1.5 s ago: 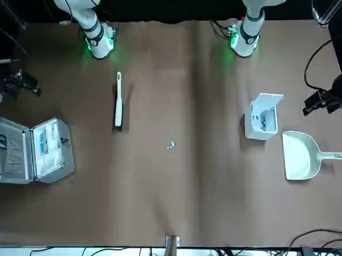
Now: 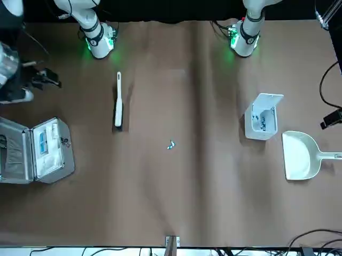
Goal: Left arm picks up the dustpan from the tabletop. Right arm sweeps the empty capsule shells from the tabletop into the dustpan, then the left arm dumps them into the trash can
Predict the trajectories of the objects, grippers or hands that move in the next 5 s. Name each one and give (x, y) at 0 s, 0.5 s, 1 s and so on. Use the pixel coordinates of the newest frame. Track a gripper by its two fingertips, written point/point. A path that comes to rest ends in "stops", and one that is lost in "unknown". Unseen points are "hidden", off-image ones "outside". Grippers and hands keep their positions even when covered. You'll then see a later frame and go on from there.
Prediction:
left gripper: (31, 97)/(9, 98) (57, 101)/(36, 101) (82, 105)/(63, 104) (100, 106)/(83, 104) (112, 104)/(97, 103) (123, 103)/(108, 102) (123, 103)/(110, 103) (123, 104)/(112, 103) (123, 104)/(114, 104) stops
right gripper: outside outside outside outside outside (339, 162)/(341, 146) (336, 162)/(340, 147) (335, 163)/(339, 148) (335, 162)/(337, 149) stops

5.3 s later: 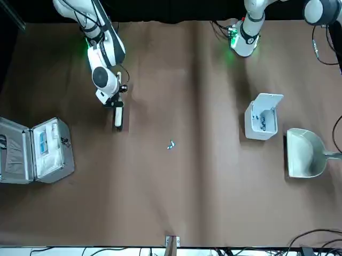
white hand brush: (119, 103) (119, 103) (119, 103) (119, 104) (122, 108) (124, 112) (126, 118) (129, 125) (142, 131) (149, 132) (156, 134)
pale green dustpan: (310, 153) (316, 149) (281, 148) (249, 147) (231, 143) (213, 139) (204, 139) (198, 140) (193, 144) stops
left gripper: (122, 105)/(116, 105) (122, 105)/(116, 105) (122, 105)/(116, 105) (123, 106)/(117, 106) (125, 111)/(119, 111) (127, 117)/(121, 116) (129, 125)/(122, 124) (131, 134)/(125, 133) (144, 140)/(137, 139) (151, 141)/(145, 139) (158, 141)/(152, 140)
right gripper: outside outside outside (281, 154)/(282, 147) (259, 148)/(260, 142) (238, 143)/(239, 136) (226, 143)/(227, 136) (220, 145)/(221, 139) (216, 150)/(217, 144) stops

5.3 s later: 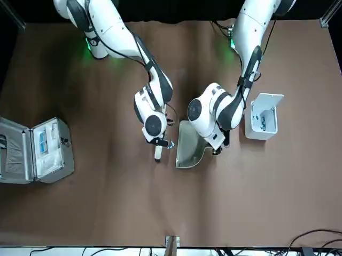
white hand brush: (161, 135) (165, 135) (170, 133) (173, 131) (176, 130) (178, 130) (180, 129) (180, 130) (181, 131) (183, 131) (186, 130)
left gripper: (163, 142)/(157, 141) (167, 142)/(161, 141) (172, 140)/(166, 139) (175, 139)/(169, 138) (178, 138)/(171, 137) (181, 137)/(174, 136) (182, 138)/(176, 136) (182, 140)/(175, 138) (183, 141)/(177, 139) (185, 140)/(179, 138) (187, 139)/(181, 137)

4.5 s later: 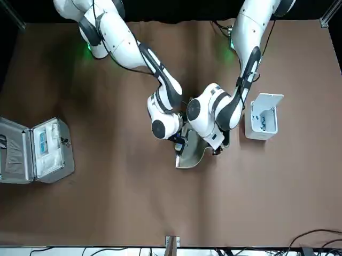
white hand brush: (183, 131) (186, 130) (188, 130) (184, 131) (178, 133) (173, 134) (167, 139) (160, 143) (149, 148) (135, 148) (126, 136)
pale green dustpan: (193, 144) (193, 145) (193, 145) (194, 146) (194, 146) (195, 147) (196, 150) (197, 153) (197, 153) (197, 151) (200, 145)
blue and white capsule shells: hidden hidden hidden hidden hidden (188, 141) (189, 143) (191, 145) (192, 144) (196, 143) (203, 139)
left gripper: (184, 140)/(178, 138) (186, 140)/(181, 137) (188, 139)/(183, 136) (185, 141)/(179, 139) (180, 143)/(174, 142) (175, 145)/(169, 145) (169, 150)/(162, 150) (163, 155)/(156, 155) (151, 161)/(145, 161) (137, 165)/(130, 163) (127, 152)/(120, 151)
right gripper: (216, 150)/(217, 144) (216, 151)/(217, 144) (216, 151)/(217, 145) (217, 151)/(218, 145) (217, 152)/(219, 145) (218, 152)/(219, 146) (220, 155)/(221, 148) (222, 158)/(223, 151) (224, 160)/(225, 153) (227, 160)/(228, 153) (229, 158)/(231, 151)

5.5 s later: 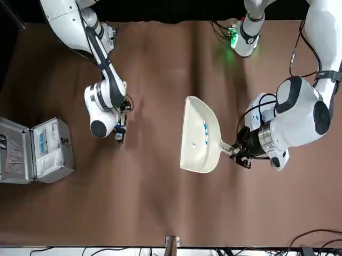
white hand brush: (121, 115) (121, 105) (123, 100) stops
pale green dustpan: (204, 137) (209, 138) (229, 145) (253, 145) (276, 141) (289, 138) (294, 136) (301, 138) (301, 140) (298, 141) (296, 141)
blue and white capsule shells: (206, 133) (210, 140) (229, 147) (251, 147) (273, 145) (285, 142) (292, 140) (300, 142) (301, 144) stops
left gripper: (124, 129)/(118, 128) (124, 118)/(117, 117) (127, 113)/(120, 113) (128, 113)/(121, 113) (128, 113)/(121, 113) (128, 114)/(122, 114) (129, 115)/(121, 115) (125, 119)/(110, 119) (102, 127)/(80, 126) (69, 136)/(41, 134) (39, 127)/(21, 125)
right gripper: (231, 156)/(235, 149) (235, 158)/(239, 151) (254, 165)/(258, 157) (276, 167)/(279, 158) (298, 164)/(301, 156) (310, 161)/(314, 153) (319, 159)/(322, 151) (329, 160)/(332, 152) (333, 160)/(336, 152) (334, 160)/(337, 151) (334, 157)/(336, 149)

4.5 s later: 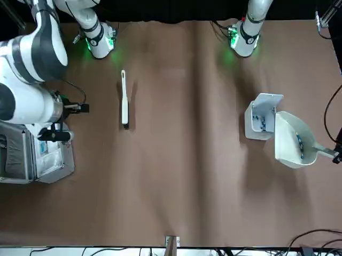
pale green dustpan: (298, 141) (296, 141) (295, 141) (290, 136) (289, 136) (290, 132) (288, 132) (286, 130) (285, 128) stops
blue and white capsule shells: (300, 146) (299, 145) (297, 145) (293, 137) (290, 133) (285, 123) (284, 123) (282, 122) (280, 121) (277, 120) (268, 117)
left gripper: (71, 137)/(43, 134) (41, 128)/(23, 125) (10, 119)/(3, 116) (11, 114)/(0, 112) (7, 107)/(0, 104) (7, 105)/(0, 103) (3, 106)/(0, 104) (7, 106)/(0, 104) (9, 109)/(0, 107) (6, 111)/(0, 109) outside
right gripper: (335, 160)/(337, 151) (334, 158)/(336, 149) (334, 155)/(336, 146) (330, 149)/(332, 140) (329, 147)/(331, 139) (332, 144)/(333, 135) (330, 142)/(331, 133) (329, 139)/(330, 130) (327, 135)/(327, 127) (325, 132)/(326, 124) (325, 131)/(325, 122)

